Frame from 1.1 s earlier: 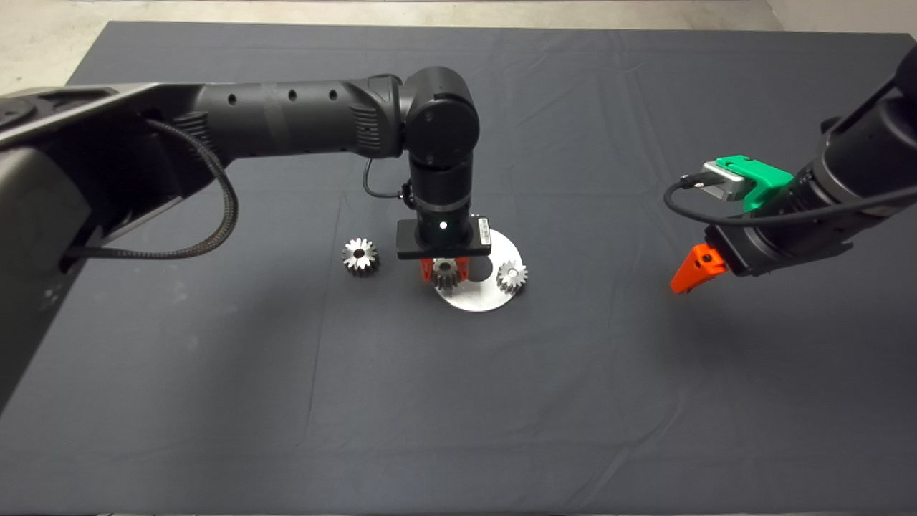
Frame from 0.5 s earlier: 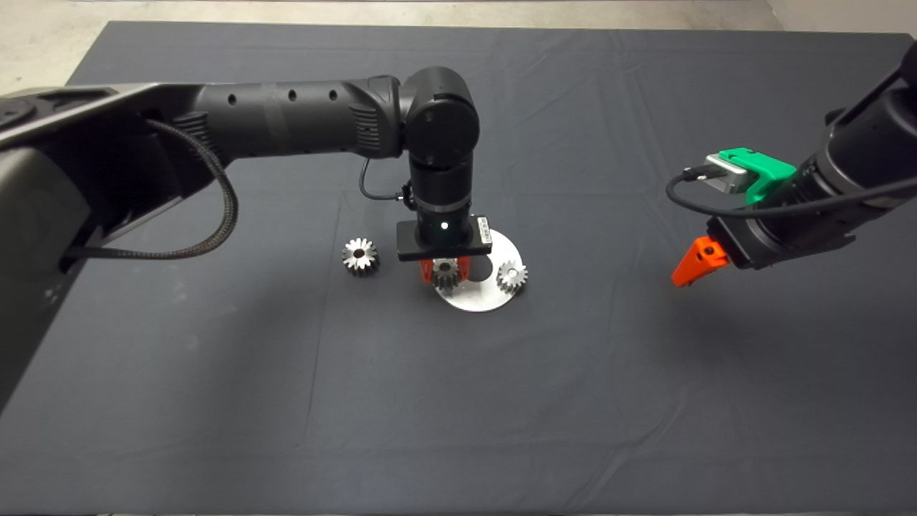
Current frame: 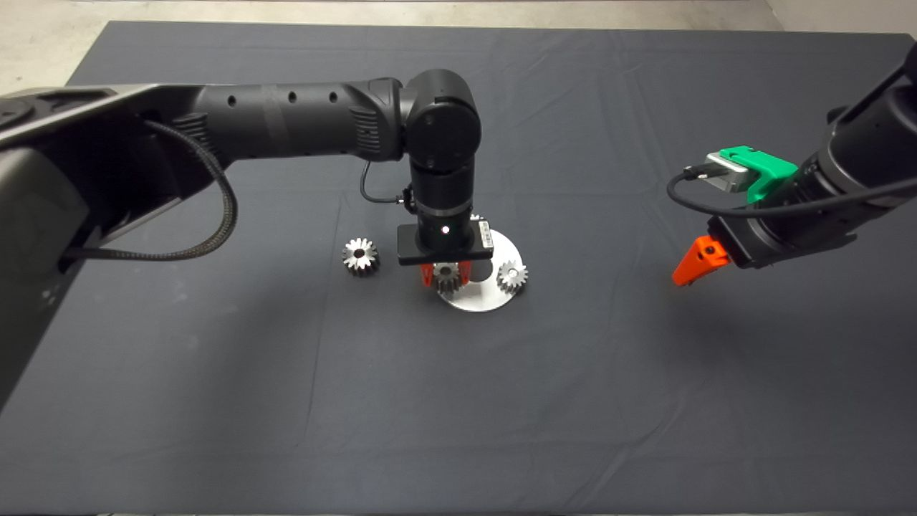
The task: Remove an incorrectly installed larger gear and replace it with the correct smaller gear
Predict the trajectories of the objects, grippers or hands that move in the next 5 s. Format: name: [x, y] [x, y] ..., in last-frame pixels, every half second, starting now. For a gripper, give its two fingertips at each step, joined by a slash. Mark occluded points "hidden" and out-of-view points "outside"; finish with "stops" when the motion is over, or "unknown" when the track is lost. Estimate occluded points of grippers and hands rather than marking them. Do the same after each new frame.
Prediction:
dark steel gear: [447, 277] [451, 283] [447, 259] [439, 249] [432, 267] [443, 263] [455, 259] [466, 262] [473, 276] [462, 272] [456, 272]
left gripper: [428, 285]/[466, 282] [432, 292]/[468, 289] [429, 266]/[465, 264] [420, 257]/[458, 255] [412, 274]/[452, 275] [424, 269]/[463, 270] [436, 264]/[474, 264] [448, 266]/[485, 266] [454, 280]/[491, 279] [444, 275]/[481, 273] [440, 275]/[475, 273]

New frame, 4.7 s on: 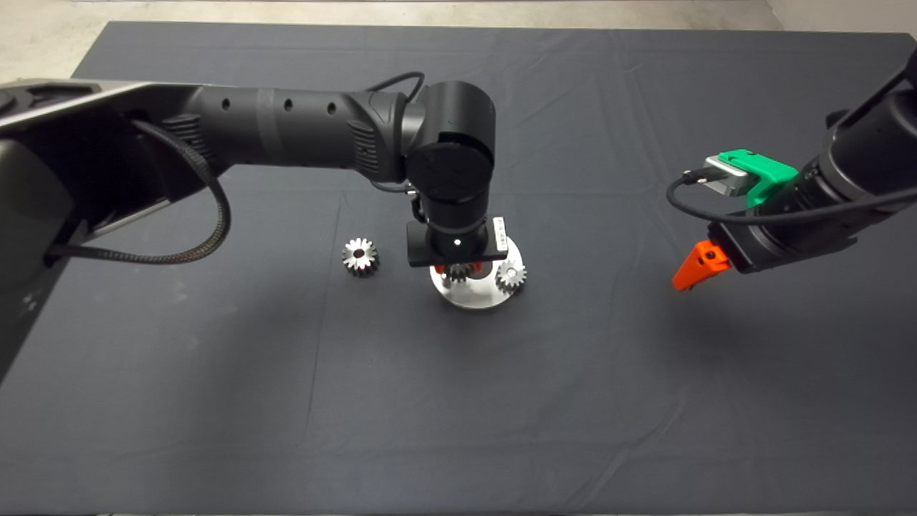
left gripper: [440, 272]/[476, 271] [440, 277]/[474, 276] [438, 284]/[473, 282] [432, 278]/[465, 276] [428, 275]/[462, 272] [433, 284]/[468, 280] [433, 295]/[470, 291] [425, 303]/[467, 300] [415, 304]/[468, 307] [404, 305]/[469, 313] [396, 305]/[470, 318]
right gripper: [676, 291]/[672, 284] [676, 291]/[672, 284] [676, 291]/[672, 284] [676, 291]/[672, 284] [676, 291]/[672, 284] [676, 288]/[672, 281] [673, 284]/[669, 277] [668, 282]/[664, 275] [674, 309]/[670, 301] [682, 338]/[677, 328] [688, 363]/[683, 351]

